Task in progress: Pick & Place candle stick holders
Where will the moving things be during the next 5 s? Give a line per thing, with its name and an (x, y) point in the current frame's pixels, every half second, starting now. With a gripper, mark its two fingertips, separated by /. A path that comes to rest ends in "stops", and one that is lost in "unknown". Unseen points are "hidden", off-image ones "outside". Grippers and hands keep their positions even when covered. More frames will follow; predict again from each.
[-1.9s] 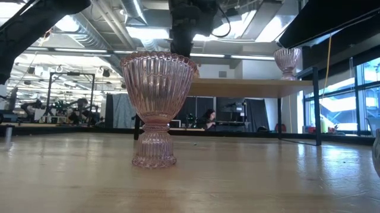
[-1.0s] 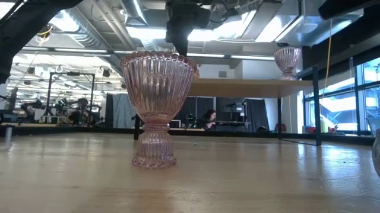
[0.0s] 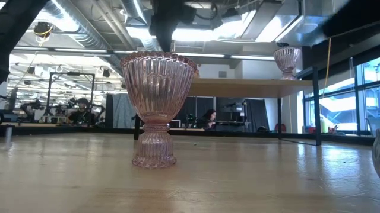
small amber glass candle holder: (189, 75) (189, 75) (190, 75) (196, 76) (206, 76) (218, 77) stops
robot's left gripper: (166, 55)/(166, 55) (168, 61)/(168, 61) (168, 72)/(168, 72) (178, 74)/(178, 74) (194, 80)/(194, 80) (209, 77)/(209, 77) (221, 65)/(221, 65) (222, 74)/(222, 74) (224, 81)/(224, 81) (222, 82)/(222, 82) (218, 40)/(218, 40)
robot's right gripper: (308, 38)/(308, 38) (294, 40)/(294, 41) outside outside outside outside outside outside outside outside outside

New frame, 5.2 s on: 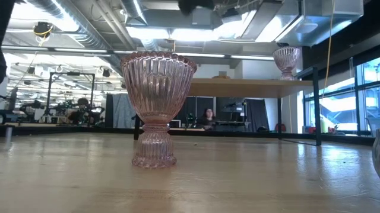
robot's left gripper: (212, 8)/(212, 8) outside outside outside (124, 32)/(124, 32) (101, 48)/(101, 48) (99, 50)/(99, 50) (98, 50)/(98, 50) (98, 50)/(98, 50) (101, 50)/(101, 50) (102, 50)/(102, 50)

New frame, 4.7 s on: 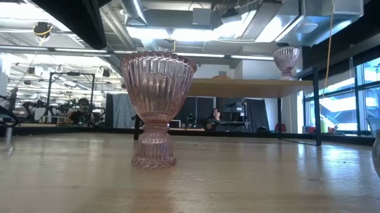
amber ribbed glass goblet: hidden (319, 30) (257, 17) (232, 27) (232, 48) (232, 54) (232, 61) stops
robot's right gripper: outside (346, 28)/(342, 29) (250, 7)/(248, 7) (235, 27)/(234, 27) (234, 47)/(233, 47) (232, 49)/(231, 50) (236, 61)/(235, 61) (234, 61)/(233, 61) (233, 61)/(231, 61) stops

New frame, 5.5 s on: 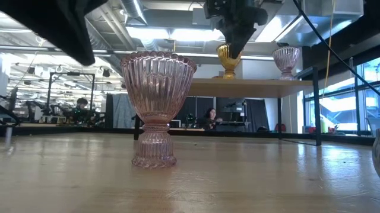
robot's left gripper: (91, 65)/(91, 65) (92, 67)/(92, 67) (89, 66)/(88, 66) (92, 61)/(92, 61) (93, 50)/(93, 50) (113, 30)/(113, 30) (143, 22)/(143, 22) outside outside outside outside
robot's right gripper: (232, 60)/(228, 59) (226, 42)/(223, 42) outside/(222, 2) outside outside outside outside outside outside outside outside

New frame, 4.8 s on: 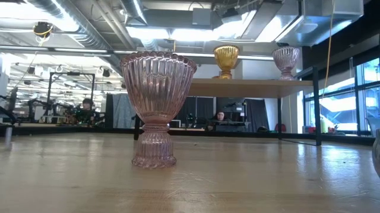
blue and white patterned candle holder: (378, 155) (378, 155) (378, 155) (378, 155) (378, 155) (378, 155) (370, 161) (366, 161) (367, 161) (373, 159) (376, 158)
robot's right gripper: outside outside outside outside outside outside outside/(357, 175) outside/(330, 176) outside/(342, 188) outside/(364, 197) outside/(365, 177)

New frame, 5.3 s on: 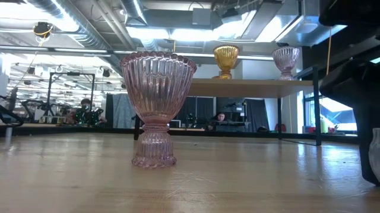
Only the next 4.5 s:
blue and white patterned candle holder: (378, 157) (375, 136) (371, 113) (364, 85) (356, 57) (335, 20) (284, 1) hidden (185, 1) (182, 19)
robot's left gripper: outside outside outside outside outside outside (47, 13)/(47, 13) (41, 33)/(40, 33) outside (62, 1)/(62, 0)
robot's right gripper: outside/(377, 184) outside outside/(360, 136) outside/(351, 127) outside/(346, 125) outside/(303, 41) outside/(268, 21) outside/(203, 13) outside/(179, 14) (168, 22)/(174, 32)

